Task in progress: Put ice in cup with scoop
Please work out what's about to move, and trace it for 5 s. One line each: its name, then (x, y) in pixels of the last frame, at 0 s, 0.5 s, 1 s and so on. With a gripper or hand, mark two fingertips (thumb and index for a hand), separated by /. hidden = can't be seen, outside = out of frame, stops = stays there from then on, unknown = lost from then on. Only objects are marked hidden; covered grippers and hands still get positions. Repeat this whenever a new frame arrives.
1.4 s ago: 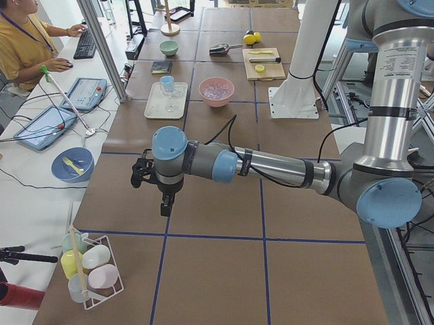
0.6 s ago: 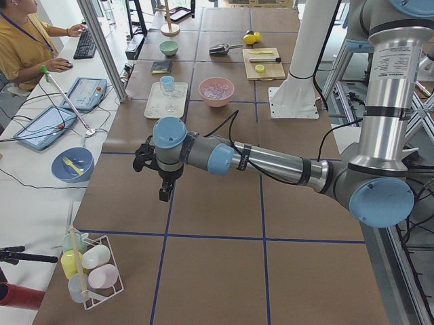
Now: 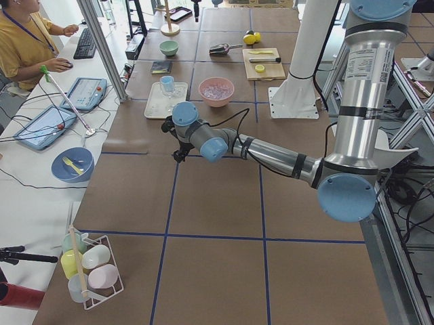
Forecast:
robot's left gripper: (183, 159)/(197, 145) (197, 129)/(213, 120) (204, 120)/(220, 115) (213, 114)/(228, 110) (210, 111)/(226, 108) (209, 109)/(224, 107) stops
robot's right gripper: (199, 22)/(198, 18) (207, 28)/(206, 23) (216, 31)/(216, 26) (222, 36)/(222, 30) (226, 36)/(226, 30) (232, 43)/(232, 36) (236, 45)/(237, 39) (237, 49)/(237, 42) (236, 51)/(237, 44) (237, 52)/(237, 45) (237, 51)/(237, 48)

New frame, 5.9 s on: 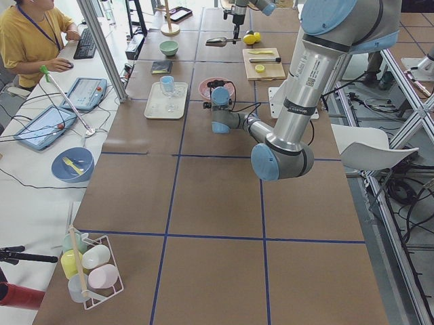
metal scoop: (218, 42) (218, 46) (215, 52) (218, 58) (222, 63) (226, 67) (229, 68) (225, 68) (222, 68) (220, 71) (221, 74)
hand on the left: (67, 61)/(73, 64) (67, 61)/(73, 64) (67, 61)/(73, 64) (67, 61)/(73, 64) (67, 61)/(73, 64) (67, 61)/(73, 64) (67, 61)/(73, 64) (67, 61)/(73, 64) (67, 61)/(73, 64) (67, 61)/(73, 64) (47, 48)/(52, 48)
hand on the right: (75, 37)/(79, 36) (75, 37)/(79, 36) (75, 37)/(79, 36) (77, 36)/(82, 35) (79, 36)/(84, 34) (81, 36)/(87, 33) (83, 36)/(90, 33) (80, 35)/(86, 33) (77, 34)/(82, 32) (58, 40)/(62, 42) (55, 47)/(58, 49)
robot's right gripper: (235, 44)/(235, 43) (236, 47)/(235, 45) (233, 52)/(232, 51) (236, 55)/(234, 54) (240, 59)/(238, 57) (243, 56)/(240, 55) (241, 54)/(238, 52) (235, 54)/(232, 53) (233, 50)/(230, 49) (232, 53)/(228, 52) (232, 56)/(229, 55)

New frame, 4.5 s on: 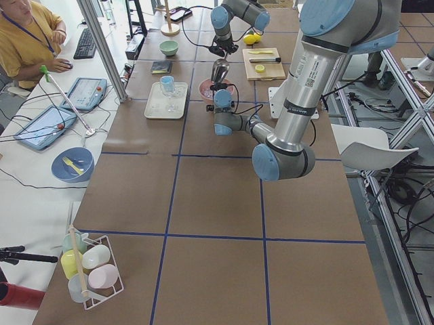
metal scoop: (220, 71) (221, 74) (222, 77) (222, 80) (222, 82) (222, 84) (222, 83) (222, 81) (222, 80) stops
hand on the left: (67, 61)/(73, 64) (47, 47)/(51, 48) (27, 34)/(30, 31) (13, 21)/(17, 18) (27, 24)/(32, 24) (57, 36)/(63, 40) (58, 37)/(65, 41) (57, 37)/(64, 40) stops
hand on the right: (58, 41)/(62, 42) (55, 47)/(58, 50) (52, 54)/(55, 57) (52, 48)/(55, 51) (54, 41)/(58, 45) (57, 35)/(63, 37) stops
robot's right gripper: (232, 53)/(228, 52) (232, 56)/(229, 55) (232, 59)/(229, 58) (232, 63)/(229, 62) (231, 68)/(228, 67) (231, 70)/(228, 69) stops

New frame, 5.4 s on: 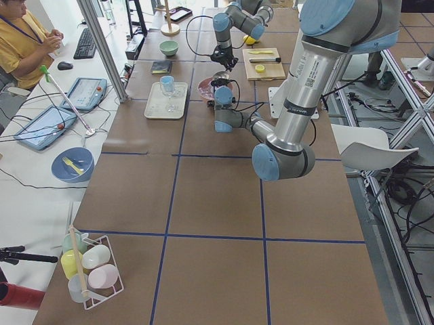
metal scoop: (221, 77) (221, 71) (214, 66) (205, 61) (195, 59) (184, 63) stops
hand on the left: (55, 38)/(61, 39) (54, 37)/(60, 39) (53, 39)/(59, 41) (52, 41)/(58, 44) (43, 52)/(48, 56) (17, 74)/(21, 80) outside outside outside outside (14, 73)/(18, 79)
hand on the right: (55, 35)/(62, 37) (55, 35)/(62, 36) (54, 36)/(60, 38) (52, 39)/(59, 40) (49, 44)/(55, 47) (40, 53)/(46, 58) (41, 53)/(46, 58) (42, 52)/(48, 57) (42, 52)/(48, 57) (41, 53)/(46, 58) (39, 54)/(44, 59)
robot's right gripper: (232, 71)/(229, 70) (234, 67)/(231, 66) (231, 64)/(229, 63) (224, 60)/(222, 58) (216, 59)/(215, 57) (206, 62)/(205, 60) (203, 62)/(202, 61) (200, 61)/(199, 59) (201, 60)/(199, 58) (203, 57)/(201, 55) (201, 54)/(199, 52)

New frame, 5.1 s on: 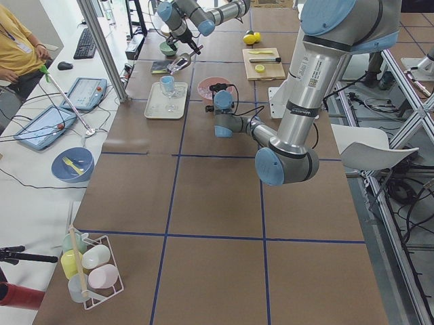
metal scoop: (181, 62) (181, 62) (182, 61) (182, 60) (187, 53) (194, 48) (203, 46) (211, 44) (214, 48) (216, 51) (216, 51)
hand on the left: (14, 73)/(18, 79) (12, 74)/(17, 80) (11, 74)/(17, 80) (10, 74)/(16, 81) outside outside outside (10, 68)/(7, 73) outside outside outside
hand on the right: (39, 54)/(44, 60) (35, 56)/(40, 61) (31, 57)/(35, 63) (27, 59)/(30, 64) (15, 70)/(20, 76) (8, 75)/(12, 81) (6, 72)/(9, 77) (4, 69)/(6, 74) (8, 71)/(11, 77) (12, 74)/(17, 80) (28, 66)/(35, 70)
robot's left gripper: (211, 109)/(226, 107) (211, 109)/(226, 107) (211, 109)/(226, 107) (211, 109)/(226, 107) (209, 111)/(224, 108) (203, 112)/(219, 108) (199, 111)/(215, 108) stops
robot's right gripper: (201, 53)/(199, 52) (201, 51)/(200, 49) (201, 50)/(200, 48) (201, 50)/(200, 48) (207, 48)/(206, 46) (216, 46)/(215, 44) (224, 43)/(224, 41) (230, 47)/(230, 45) (233, 53)/(233, 51) stops

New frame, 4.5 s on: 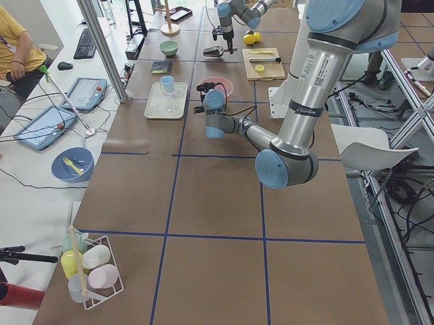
hand on the left: outside outside (14, 82)/(20, 87) (13, 83)/(19, 87) (13, 84)/(18, 88) (12, 84)/(17, 89) outside outside (19, 77)/(23, 83) (15, 72)/(20, 76) (12, 66)/(17, 69)
hand on the right: (12, 74)/(17, 80) (29, 66)/(35, 70) (45, 58)/(54, 60) (45, 58)/(54, 59) (46, 57)/(55, 59) (35, 69)/(42, 74) (20, 86)/(26, 94) (21, 86)/(25, 94) (21, 87)/(25, 94) (16, 78)/(20, 84) (12, 68)/(15, 74)
robot's left gripper: (198, 111)/(214, 107) (198, 111)/(214, 107) (198, 111)/(214, 107) (198, 111)/(214, 107) (195, 114)/(211, 110) (186, 142)/(203, 137) (172, 186)/(189, 178) (175, 214)/(188, 195) (193, 236)/(202, 213) (193, 238)/(201, 215) (191, 234)/(197, 210)
robot's right gripper: (233, 54)/(233, 52) (234, 54)/(233, 52) (234, 55)/(234, 53) (234, 57)/(234, 51) (233, 55)/(233, 47) (225, 45)/(226, 37) (215, 35)/(217, 28) (208, 29)/(209, 22) (206, 26)/(207, 19) (206, 27)/(207, 20) (204, 29)/(204, 23)

